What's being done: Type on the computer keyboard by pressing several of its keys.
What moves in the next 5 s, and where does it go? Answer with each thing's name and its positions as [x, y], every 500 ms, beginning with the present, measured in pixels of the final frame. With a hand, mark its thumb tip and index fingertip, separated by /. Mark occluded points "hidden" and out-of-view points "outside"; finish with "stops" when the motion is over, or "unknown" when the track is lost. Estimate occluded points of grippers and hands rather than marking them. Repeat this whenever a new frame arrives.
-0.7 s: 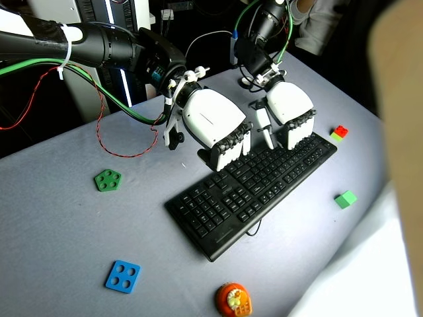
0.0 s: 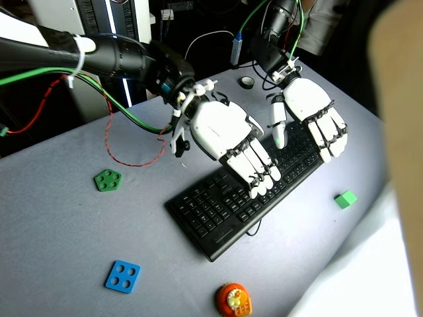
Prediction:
left robot hand: [259, 157]/[277, 178] [259, 159]/[277, 180] [259, 160]/[272, 181] [259, 160]/[265, 180] [258, 159]/[264, 178] [259, 158]/[266, 175] [259, 156]/[271, 176] [252, 150]/[267, 175] [238, 156]/[250, 185] [234, 154]/[247, 184] [237, 143]/[252, 173]
right robot hand: [280, 147]/[327, 161] [267, 140]/[308, 157] [263, 137]/[298, 155] [269, 138]/[300, 154] [271, 138]/[301, 154] [273, 138]/[305, 155] [279, 133]/[315, 148] [277, 120]/[317, 131] [273, 117]/[313, 130] [262, 117]/[300, 132] [252, 122]/[289, 137]

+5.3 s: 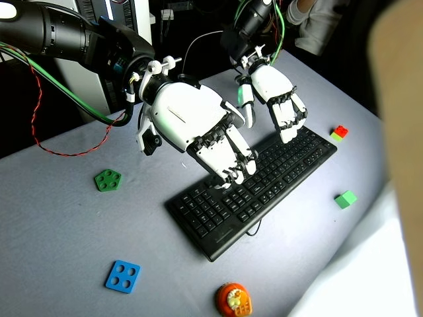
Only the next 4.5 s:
left robot hand: [237, 143]/[251, 173] [237, 143]/[251, 172] [237, 143]/[251, 172] [237, 142]/[251, 171] [237, 141]/[252, 171] [237, 141]/[252, 170] [237, 141]/[252, 170] [235, 140]/[251, 168] [231, 138]/[233, 156] [227, 143]/[223, 149]
right robot hand: [250, 127]/[286, 142] [247, 135]/[284, 151] [254, 142]/[292, 156] [261, 143]/[297, 155] [262, 144]/[299, 155] [269, 143]/[306, 153] [274, 137]/[315, 147] [275, 129]/[325, 139] [293, 118]/[319, 128] [323, 108]/[329, 107]

